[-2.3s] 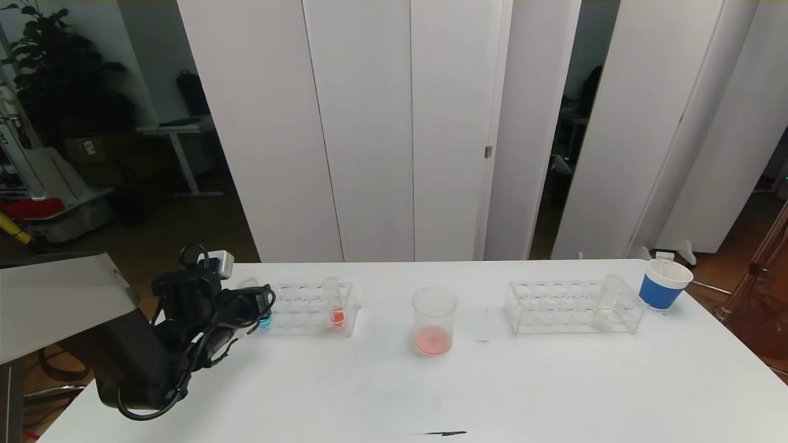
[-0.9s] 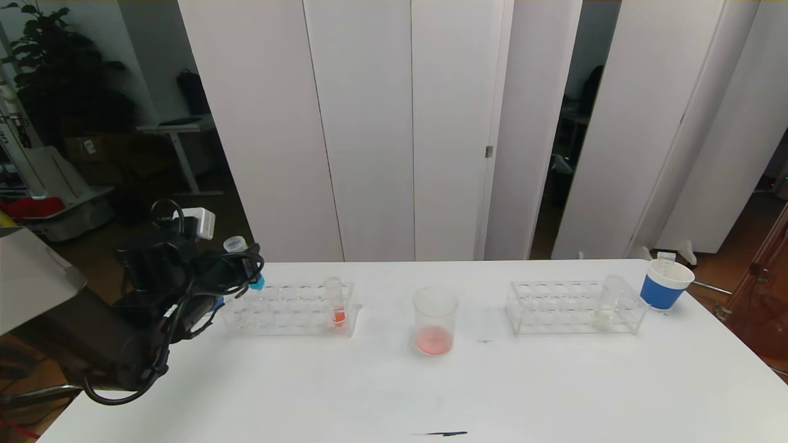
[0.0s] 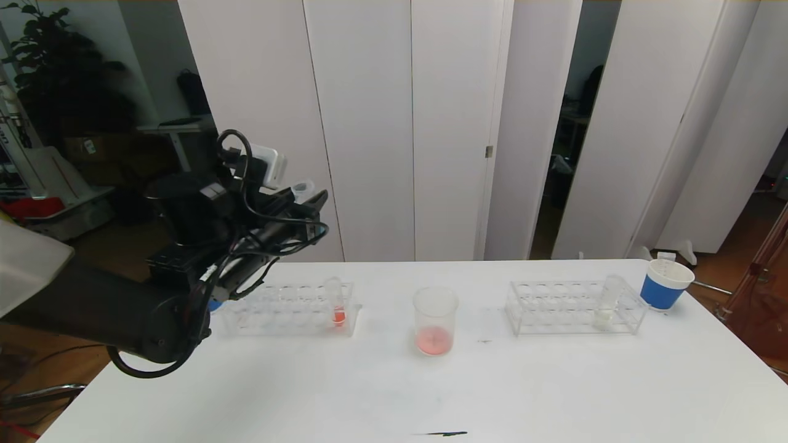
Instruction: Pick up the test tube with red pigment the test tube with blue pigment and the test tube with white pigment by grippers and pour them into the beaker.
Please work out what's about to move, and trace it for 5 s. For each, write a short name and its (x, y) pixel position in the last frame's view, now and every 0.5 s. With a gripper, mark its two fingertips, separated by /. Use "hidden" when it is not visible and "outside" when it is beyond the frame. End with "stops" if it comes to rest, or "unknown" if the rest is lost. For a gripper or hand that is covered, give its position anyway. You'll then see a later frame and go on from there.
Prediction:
test tube with blue pigment: (309, 210) (363, 218) (389, 231) (402, 239) (409, 242) (416, 246) (419, 247) (419, 246) (420, 245) stops
black robot gripper: (299, 196)/(326, 192) (358, 198)/(384, 205) (392, 212)/(414, 226) (408, 222)/(426, 238) (420, 229)/(431, 246) (432, 235)/(437, 253) (437, 237)/(438, 255) (436, 237)/(438, 253) (437, 236)/(439, 252) stops

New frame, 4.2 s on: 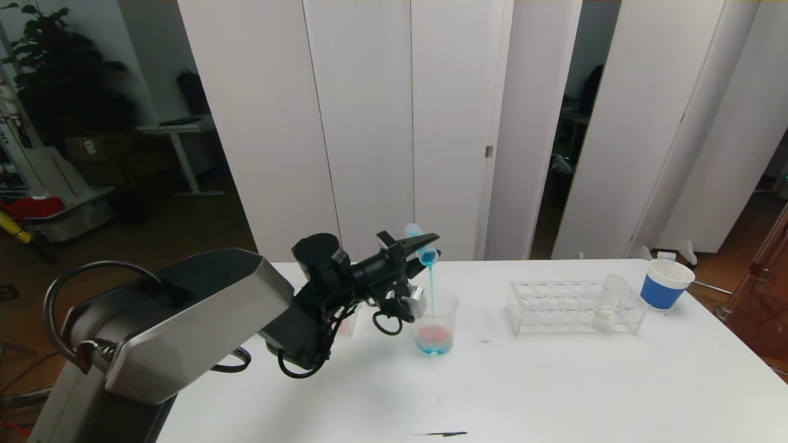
test tube with blue pigment: (421, 245) (424, 244) (426, 243) (428, 242) (427, 241) (426, 241) (421, 236) (409, 231) (387, 234) (344, 241) (280, 237)
black robot gripper: (438, 236)/(440, 252) (441, 236)/(442, 252) (444, 235)/(445, 251) (446, 235)/(447, 251) (445, 235)/(446, 250) (445, 234)/(445, 250) (438, 227)/(439, 243) (423, 217)/(431, 235) (387, 214)/(409, 225) (335, 223)/(355, 225) (268, 220)/(289, 220)

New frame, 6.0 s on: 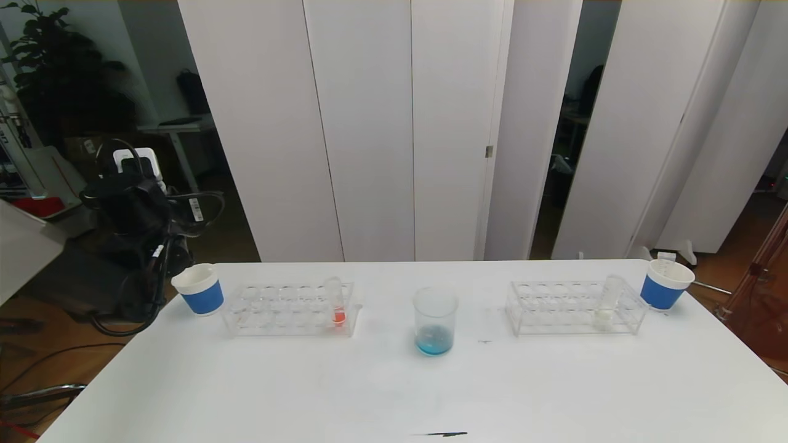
test tube with blue pigment: (171, 230) (178, 247) (185, 265) (192, 281) (193, 285) stops
black robot gripper: (158, 217)/(179, 215) (165, 235)/(186, 234) (173, 254)/(193, 253) (179, 272)/(200, 270) (173, 266)/(213, 264) (161, 250)/(218, 246) (121, 240)/(184, 235) (92, 235)/(161, 229) outside outside outside

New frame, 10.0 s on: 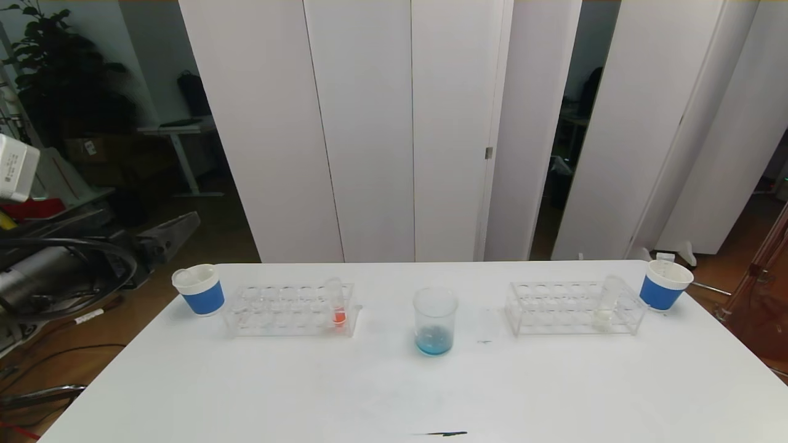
black robot gripper: (111, 213)/(197, 214) (208, 252)/(281, 249) (256, 285)/(322, 281) (291, 295)/(349, 293) (306, 289)/(360, 287) (311, 286)/(360, 284) (315, 285)/(354, 282) (323, 285)/(345, 283) (324, 283)/(343, 281) stops

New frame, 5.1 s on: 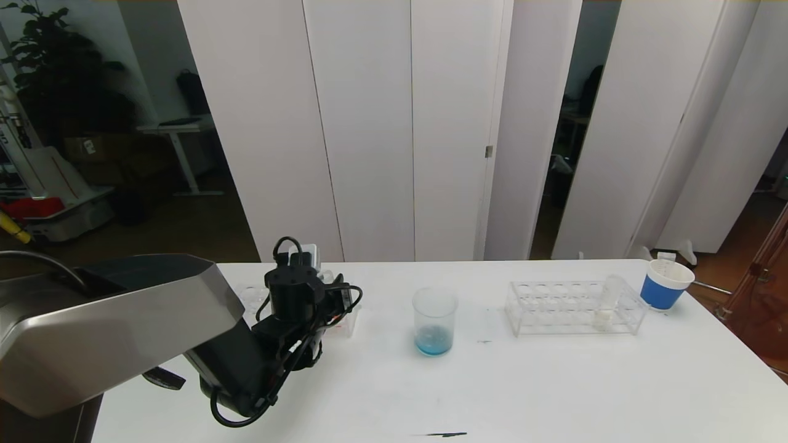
test tube with red pigment: (331, 297) (327, 280) (320, 252) (330, 200) (376, 207) (414, 241) stops
black robot gripper: (321, 278)/(341, 276) (317, 262)/(338, 260) (309, 235)/(332, 233) (318, 179)/(347, 176) (368, 183)/(400, 188) (423, 220)/(440, 238) (437, 226)/(446, 248) stops

